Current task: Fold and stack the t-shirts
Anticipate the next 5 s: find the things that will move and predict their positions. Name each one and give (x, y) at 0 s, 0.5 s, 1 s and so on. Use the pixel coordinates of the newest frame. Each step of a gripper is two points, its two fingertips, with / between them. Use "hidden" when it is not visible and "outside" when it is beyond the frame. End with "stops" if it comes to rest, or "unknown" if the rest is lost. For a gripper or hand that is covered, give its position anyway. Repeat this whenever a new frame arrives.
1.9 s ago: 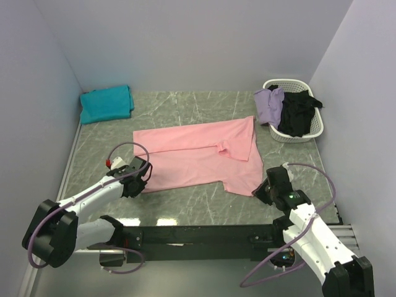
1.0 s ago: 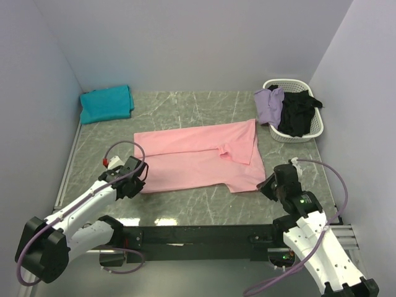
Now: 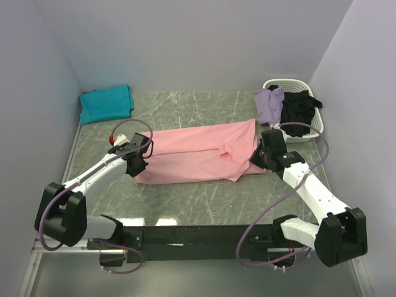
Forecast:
robot's left gripper: (138, 170)/(138, 170) (136, 170)/(136, 170) (137, 166)/(137, 166) (137, 165)/(137, 165) (132, 166)/(144, 158) (131, 157)/(145, 147) (133, 155)/(148, 145) stops
robot's right gripper: (251, 160)/(251, 160) (253, 154)/(253, 154) (251, 146)/(251, 146) (249, 144)/(249, 144) (242, 136)/(255, 141) (236, 140)/(248, 146) (226, 152)/(238, 157) (220, 137)/(231, 142) (218, 131)/(230, 135) (225, 143)/(238, 146) (215, 150)/(227, 154)

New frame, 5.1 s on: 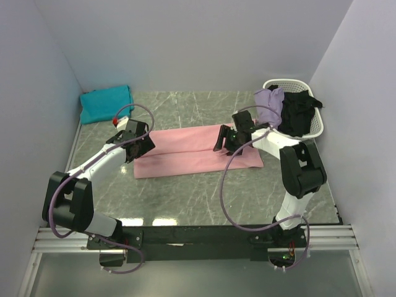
robot's left gripper: (134, 156)/(149, 147) (134, 157)/(150, 148) (136, 160)/(151, 151) (146, 156)/(161, 149) (147, 157)/(163, 150) (144, 158)/(160, 153) (141, 159)/(157, 153) (140, 159)/(156, 154) (139, 159)/(156, 154) (158, 118)/(177, 113) (169, 128)/(186, 126)
robot's right gripper: (214, 150)/(226, 154) (207, 137)/(219, 140) (215, 146)/(229, 148) (245, 153)/(259, 158) (251, 165)/(264, 171) (255, 161)/(269, 168) (258, 155)/(271, 162) (257, 164)/(270, 169) (259, 154)/(273, 161) (245, 161)/(256, 170) (241, 163)/(250, 174)

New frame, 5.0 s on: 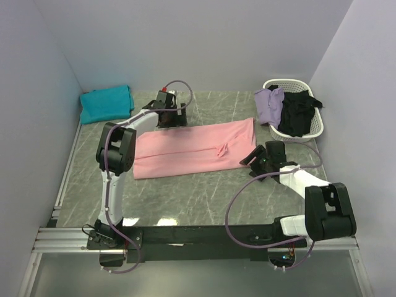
pink t-shirt: (195, 149) (190, 148) (188, 150) (192, 157) (194, 159) (195, 159) (195, 159) (194, 161) (193, 163) stops
robot's left gripper: (170, 127)/(187, 125) (164, 132)/(182, 129) (156, 149)/(173, 143) (167, 175)/(186, 170) (169, 190)/(188, 184) (168, 167)/(189, 162) (165, 165)/(186, 159) stops
robot's right gripper: (241, 163)/(249, 173) (236, 148)/(245, 158) (233, 133)/(242, 141) (217, 114)/(228, 121) (208, 113)/(220, 118) (209, 106)/(221, 110) (199, 125)/(211, 127) (196, 133)/(209, 135) (193, 138)/(206, 138) (194, 136)/(207, 135) (191, 138)/(204, 137)

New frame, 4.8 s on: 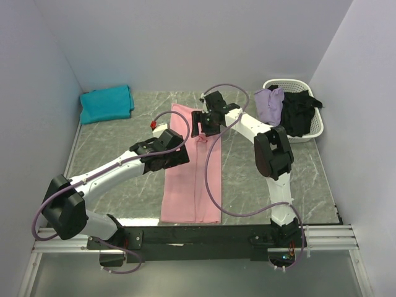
robot's left gripper: (165, 164)/(185, 158) (165, 165)/(185, 159) (164, 166)/(185, 160) (162, 166)/(183, 160) (161, 166)/(181, 160) (160, 165)/(181, 159) (151, 189)/(171, 182) (152, 200)/(171, 192) (156, 217)/(176, 210) (163, 219)/(181, 212) (160, 220)/(179, 212)
robot's right gripper: (192, 137)/(205, 136) (192, 147)/(205, 146) (192, 143)/(205, 142) (187, 133)/(201, 132) (190, 146)/(203, 145) (194, 139)/(209, 137) (224, 176)/(240, 177) (228, 194)/(241, 198) (223, 213)/(235, 217) (211, 216)/(221, 219) (209, 214)/(219, 218)

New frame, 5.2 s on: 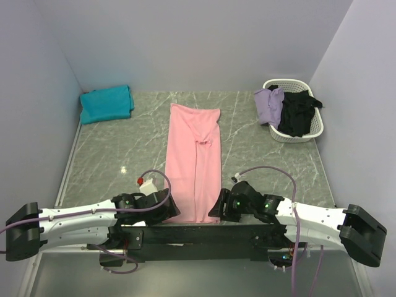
pink t-shirt: (192, 163) (192, 163) (193, 166) (194, 167) (194, 161) (194, 158) (194, 157) stops
robot's left gripper: (161, 220)/(179, 212) (166, 217)/(171, 216) (169, 220)/(169, 220) (181, 224)/(182, 224) (168, 197)/(170, 196) (171, 181)/(174, 180) (167, 166)/(171, 165) (164, 158)/(168, 157) (158, 166)/(171, 163) (162, 167)/(172, 164) (167, 164)/(167, 164)
robot's right gripper: (209, 214)/(219, 218) (215, 218)/(216, 218) (219, 218)/(219, 218) (220, 216)/(220, 216) (216, 195)/(216, 195) (215, 177)/(215, 177) (213, 169)/(213, 169) (212, 162)/(215, 162) (208, 156)/(221, 157) stops

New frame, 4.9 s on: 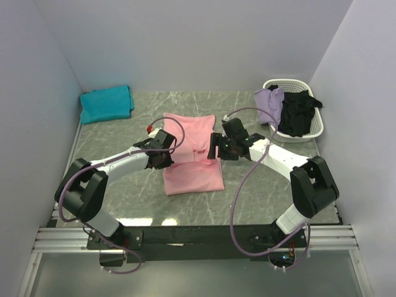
robot's left gripper: (167, 164)/(167, 164) (169, 151)/(169, 151) (154, 156)/(174, 152) (157, 150)/(177, 145) (160, 153)/(180, 149) (159, 157)/(179, 152) (153, 185)/(171, 178) (157, 188)/(173, 181) (166, 185)/(181, 178) (163, 190)/(178, 183) (169, 189)/(181, 182)
robot's right gripper: (209, 157)/(223, 158) (211, 159)/(225, 160) (208, 161)/(222, 161) (207, 160)/(216, 160) (214, 157)/(214, 157) (215, 154)/(229, 154) (221, 178)/(235, 178) (217, 180)/(230, 181) (217, 180)/(230, 182) (214, 179)/(225, 182) (213, 180)/(223, 183)

